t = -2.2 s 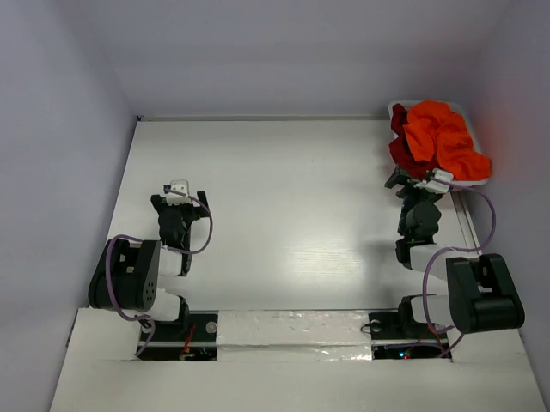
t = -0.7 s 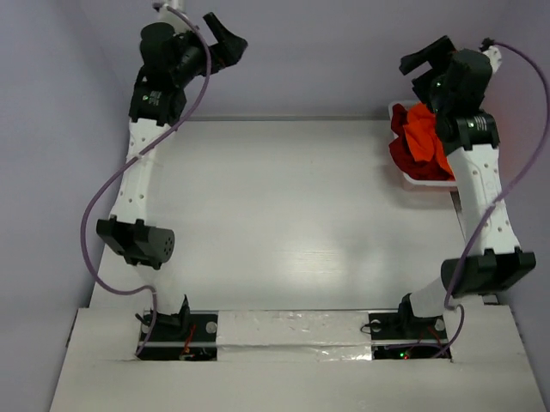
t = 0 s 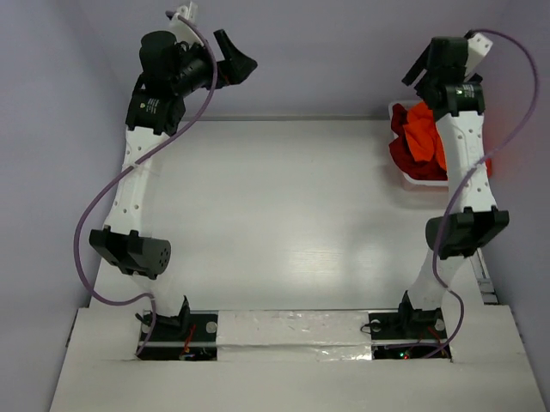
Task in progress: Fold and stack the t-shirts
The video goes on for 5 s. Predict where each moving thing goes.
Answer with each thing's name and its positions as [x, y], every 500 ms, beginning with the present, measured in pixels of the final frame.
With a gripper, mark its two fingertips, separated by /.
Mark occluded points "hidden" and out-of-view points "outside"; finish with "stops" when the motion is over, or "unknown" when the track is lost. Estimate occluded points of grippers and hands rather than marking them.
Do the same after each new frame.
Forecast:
orange t-shirt: [445, 142] [445, 142] [445, 142] [445, 142] [445, 142] [445, 143] [445, 143] [445, 143] [445, 142] [435, 135] [382, 142]
robot's left gripper: [226, 67]/[255, 61] [215, 88]/[245, 82] [217, 91]/[247, 85] [223, 97]/[251, 91] [226, 98]/[254, 92] [228, 99]/[256, 93] [229, 100]/[257, 95] [230, 101]/[257, 95] [231, 101]/[259, 96] [234, 109]/[261, 103] [245, 143]/[271, 134]
robot's right gripper: [419, 78]/[447, 97] [407, 124]/[425, 132] [415, 120]/[433, 130] [409, 124]/[424, 133] [407, 124]/[421, 131] [408, 125]/[424, 133] [411, 128]/[420, 132] [410, 127]/[421, 132] [417, 126]/[417, 126] [417, 122]/[417, 122] [345, 87]/[345, 87]

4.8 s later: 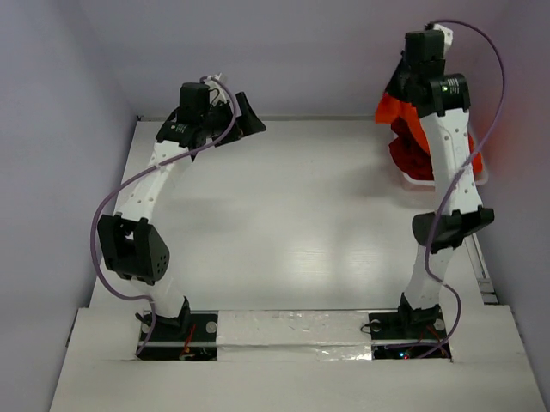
orange t-shirt: [429, 130] [309, 161] [288, 253] [294, 268] stops
robot's left gripper: [241, 136]/[266, 127] [240, 154]/[266, 143] [234, 153]/[260, 140] [236, 157]/[263, 145] [256, 252]/[285, 253] [288, 292]/[319, 306] [289, 289]/[322, 300] [299, 296]/[328, 310] [299, 303]/[325, 314] [299, 305]/[321, 313] [302, 304]/[318, 311]
robot's right gripper: [395, 87]/[395, 87] [335, 106]/[335, 106] [330, 119]/[330, 119] [280, 151]/[312, 144] [310, 149]/[345, 148] [333, 151]/[369, 152] [350, 156]/[387, 158] [356, 161]/[392, 162] [355, 167]/[392, 167] stops

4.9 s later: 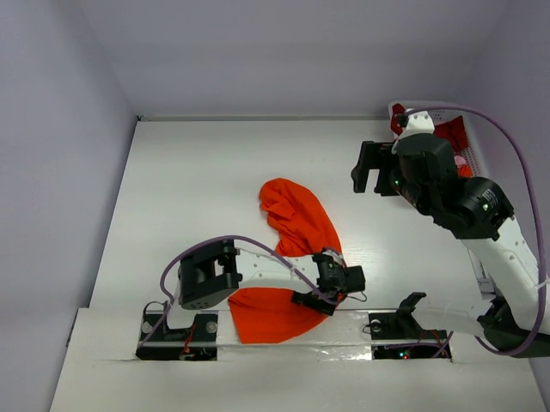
robot's left gripper: [301, 304]/[319, 311] [309, 301]/[321, 306] [308, 303]/[322, 308] [311, 306]/[324, 312] [315, 307]/[328, 314] [314, 306]/[328, 313] [312, 304]/[326, 310] [313, 300]/[327, 305] [316, 299]/[330, 305] [307, 302]/[320, 308] [309, 304]/[322, 310]

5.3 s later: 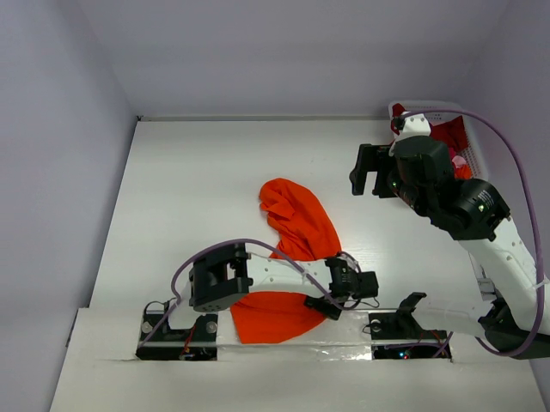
robot's left gripper: [312, 308]/[325, 315] [313, 310]/[325, 317] [314, 310]/[324, 315] [314, 308]/[322, 312] [315, 304]/[322, 308] [315, 305]/[322, 308] [317, 308]/[324, 311] [317, 308]/[321, 310] [321, 302]/[323, 303] [308, 298]/[318, 302] [316, 298]/[324, 302]

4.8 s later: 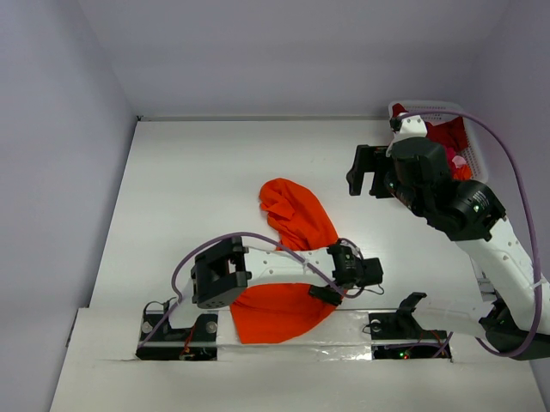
orange t-shirt: [296, 271] [296, 271] [296, 271] [296, 271] [296, 271] [296, 271] [296, 271] [295, 270] [280, 261] [267, 252] [265, 251]
robot's left gripper: [315, 297]/[323, 301] [318, 301]/[326, 305] [313, 309]/[320, 313] [314, 310]/[321, 313] [316, 309]/[322, 312] [318, 311]/[320, 312] [320, 303]/[322, 305] [301, 257]/[303, 256] [222, 196]/[224, 195] [176, 199]/[178, 198] [177, 195]/[179, 194]
robot's right gripper: [350, 172]/[386, 171] [350, 172]/[386, 171] [350, 172]/[386, 171] [350, 172]/[386, 171] [350, 173]/[386, 171] [350, 173]/[386, 171] [350, 173]/[385, 171] [348, 158]/[383, 159] [338, 140]/[370, 145] [304, 154]/[329, 158] [267, 201]/[291, 196]

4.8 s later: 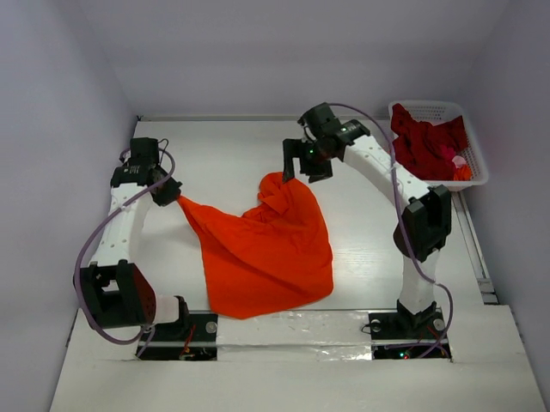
robot's left gripper: [176, 197]/[177, 196] [178, 195]/[179, 193] [180, 199]/[182, 198] [180, 200]/[182, 198] stops
robot's right gripper: [284, 182]/[308, 182] [270, 214]/[293, 208] [265, 208]/[287, 203] [273, 203]/[291, 200] [275, 210]/[293, 207] [269, 215]/[287, 211] [270, 212]/[288, 208] [275, 212]/[288, 209] [280, 210]/[286, 208] [283, 207]/[283, 207] [294, 191]/[294, 191]

